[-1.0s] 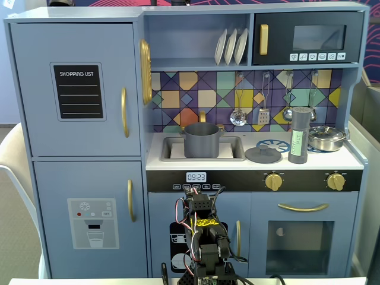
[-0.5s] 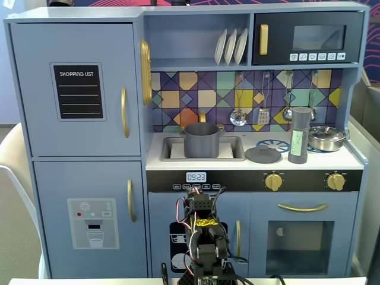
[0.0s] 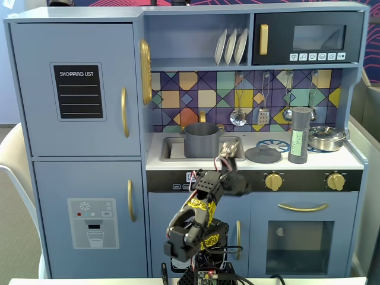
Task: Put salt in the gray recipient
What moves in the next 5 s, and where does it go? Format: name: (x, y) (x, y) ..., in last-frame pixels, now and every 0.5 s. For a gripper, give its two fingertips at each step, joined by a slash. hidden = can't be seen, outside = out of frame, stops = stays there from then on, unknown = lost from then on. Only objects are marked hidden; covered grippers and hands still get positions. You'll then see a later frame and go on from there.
gray salt shaker with green label: (299, 135) (299, 135) (299, 135) (299, 135) (300, 133) (301, 130) (258, 107) (209, 102) (189, 99) (188, 101) (189, 104)
black robot gripper: (240, 179)/(251, 186) (261, 152)/(278, 157) (273, 138)/(291, 141) (286, 135)/(303, 137) (291, 131)/(309, 132) (294, 125)/(313, 126) (253, 97)/(268, 111) (212, 92)/(212, 110) (194, 93)/(185, 107) (193, 95)/(181, 107) (195, 98)/(182, 109)

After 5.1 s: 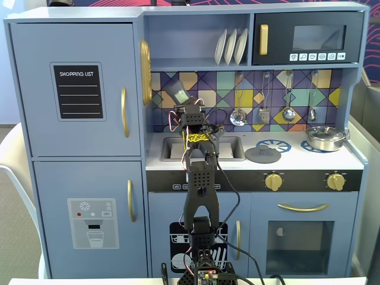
gray salt shaker with green label: (189, 105) (189, 97) (189, 91) (256, 99) (295, 118) (302, 127) (301, 133) (302, 135) stops
black robot gripper: (195, 99)/(182, 110) (197, 91)/(182, 102) (195, 84)/(182, 99) (252, 88)/(265, 105) (287, 112)/(308, 114) (294, 121)/(315, 123) (294, 127)/(314, 129) (285, 132)/(304, 135) (274, 137)/(291, 141) (263, 141)/(279, 146) (213, 175)/(223, 177)

